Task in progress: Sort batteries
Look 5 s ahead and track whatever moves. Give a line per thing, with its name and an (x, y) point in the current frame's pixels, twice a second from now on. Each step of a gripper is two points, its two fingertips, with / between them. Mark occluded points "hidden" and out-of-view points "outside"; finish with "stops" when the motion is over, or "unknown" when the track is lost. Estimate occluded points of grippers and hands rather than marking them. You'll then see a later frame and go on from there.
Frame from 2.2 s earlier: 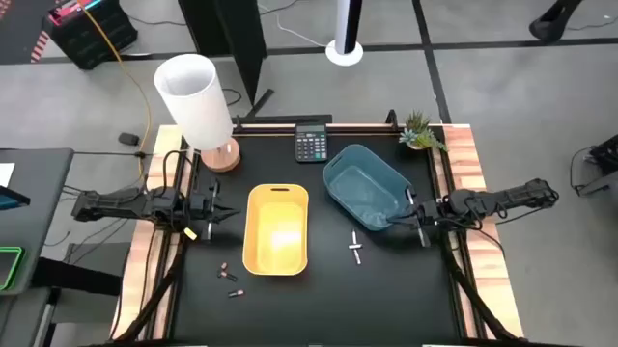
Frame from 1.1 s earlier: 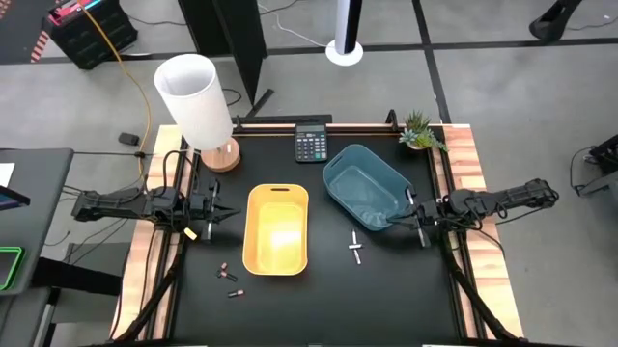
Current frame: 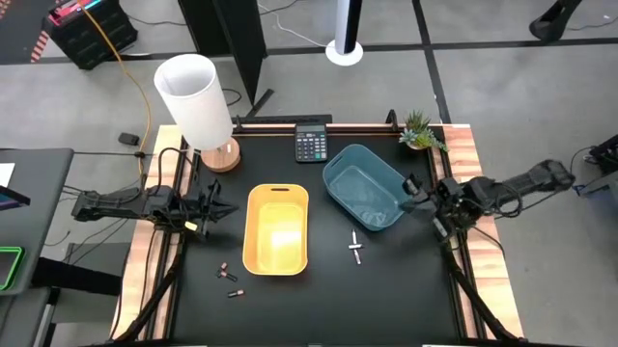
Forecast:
right gripper: (399, 205)/(400, 207) (337, 257)/(338, 259) (340, 269)/(341, 271) (350, 265)/(357, 268) (350, 260)/(363, 261) (351, 258)/(364, 257) (353, 258)/(362, 256) (354, 257)/(360, 256) (353, 257)/(359, 256) (350, 257)/(356, 256) (345, 246)/(350, 245)

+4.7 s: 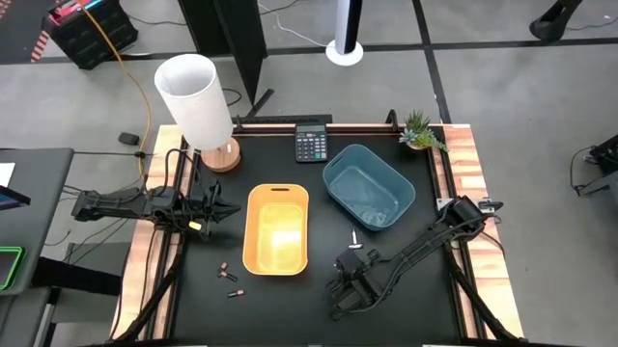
right gripper: (348, 257)/(353, 256) (342, 236)/(348, 235) (364, 197)/(370, 196) (360, 209)/(366, 210) (356, 220)/(363, 225) (353, 229)/(361, 236) (353, 234)/(359, 242) (353, 238)/(358, 249) stops

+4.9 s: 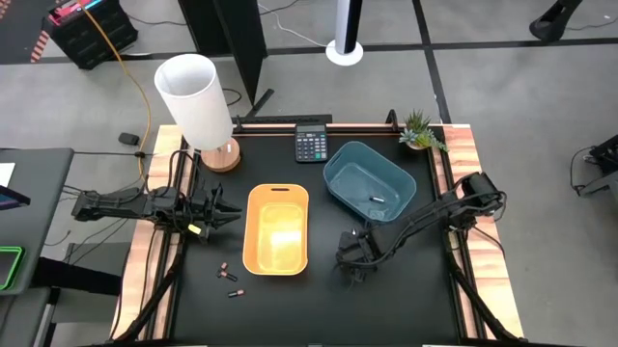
right gripper: (354, 241)/(355, 252) (355, 241)/(355, 252) (355, 242)/(355, 251) (355, 243)/(355, 251) (355, 243)/(355, 250) (355, 244)/(355, 250) (351, 243)/(351, 248) (344, 230)/(344, 236) (356, 190)/(354, 197) (359, 177)/(356, 186) (351, 214)/(354, 223)

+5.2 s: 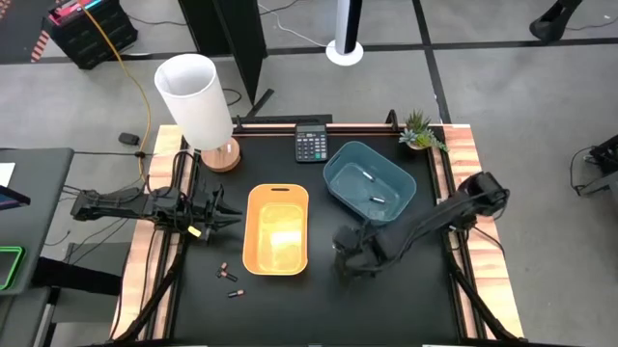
left gripper: (242, 213)/(240, 220) (242, 213)/(240, 220) (242, 213)/(240, 220) (242, 213)/(240, 220) (242, 213)/(240, 220) (242, 213)/(240, 220) (242, 213)/(240, 220) (242, 213)/(240, 220) (243, 213)/(241, 220) (243, 216)/(241, 224) (238, 230)/(232, 243)
right gripper: (348, 238)/(353, 246) (348, 238)/(358, 241) (349, 238)/(360, 238) (350, 237)/(359, 237) (351, 237)/(357, 237) (351, 237)/(357, 237) (350, 236)/(355, 236) (346, 223)/(352, 223) (351, 179)/(356, 180) (356, 167)/(362, 172) (352, 168)/(358, 175)

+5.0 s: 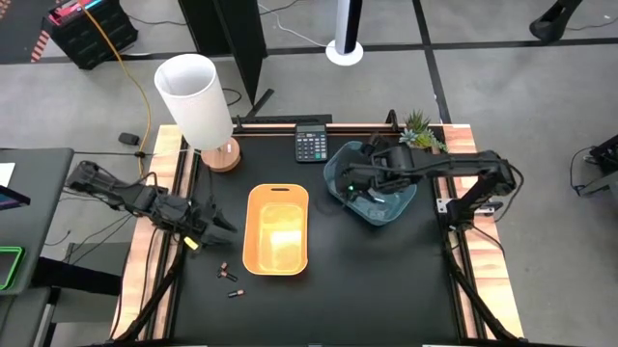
black and copper battery: (236, 293) (236, 293) hidden hidden hidden hidden hidden hidden hidden (257, 279) hidden
left gripper: (238, 230)/(232, 243) (234, 250)/(226, 267) (237, 274)/(231, 289) (239, 286)/(237, 301) (237, 285)/(237, 300) (235, 287)/(236, 299) (235, 290)/(236, 297) (236, 289)/(237, 296) (238, 288)/(238, 295) (255, 276)/(256, 282) (267, 242)/(267, 249)
right gripper: (352, 168)/(358, 175) (345, 173)/(349, 182) stops

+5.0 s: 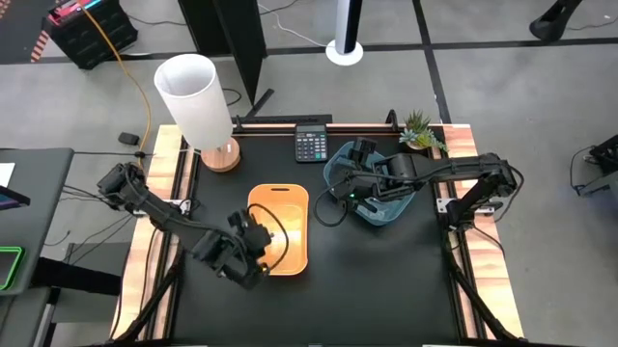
black and copper battery: hidden (270, 247) (273, 248) (275, 253) (277, 260) (280, 267) stops
left gripper: (267, 242)/(267, 249) (256, 252)/(254, 266) (235, 269)/(232, 283) (233, 270)/(229, 283) (232, 271)/(229, 282) (231, 272)/(228, 281) (230, 273)/(228, 280) (231, 273)/(229, 280) (233, 274)/(231, 281) (243, 268)/(241, 275) (257, 256)/(256, 263)

